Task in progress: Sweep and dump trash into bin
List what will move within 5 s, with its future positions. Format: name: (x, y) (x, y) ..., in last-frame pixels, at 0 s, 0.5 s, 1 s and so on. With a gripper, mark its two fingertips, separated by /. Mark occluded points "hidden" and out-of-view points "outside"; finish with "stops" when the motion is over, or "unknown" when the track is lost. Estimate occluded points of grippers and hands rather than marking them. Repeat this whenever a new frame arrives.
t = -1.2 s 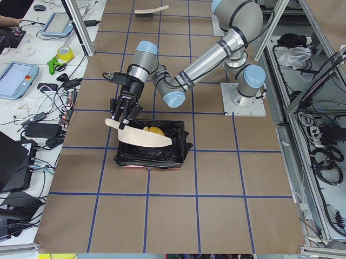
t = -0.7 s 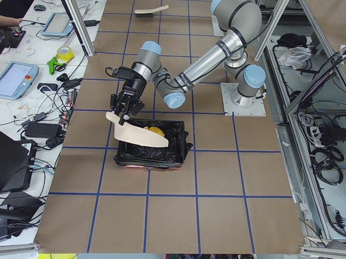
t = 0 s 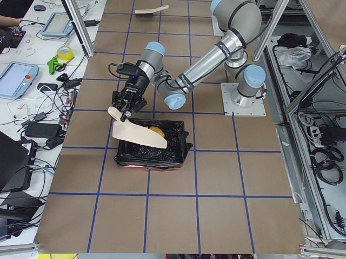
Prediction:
beige plastic dustpan: (137, 133) (137, 131) (139, 130) (138, 124) (136, 118) (134, 111) (135, 101) (138, 90) (142, 81) (139, 78) (136, 75)
robot's left gripper: (121, 122)/(114, 119) (121, 117)/(114, 115) (123, 112)/(117, 110) (126, 111)/(120, 109) (119, 104)/(113, 102) (106, 95)/(102, 93) (109, 87)/(104, 85) (117, 83)/(112, 80) (129, 81)/(123, 79) (136, 85)/(130, 84) (137, 89)/(131, 89)

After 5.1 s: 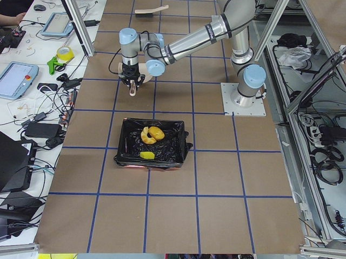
robot's left gripper: (137, 90)/(131, 89) (134, 94)/(129, 94) (133, 95)/(127, 95) (132, 96)/(127, 96) (134, 95)/(125, 94) (135, 86)/(122, 85) (135, 69)/(121, 61) (139, 58)/(131, 48) (147, 55)/(143, 44) (159, 48)/(159, 38) (169, 41)/(171, 30)

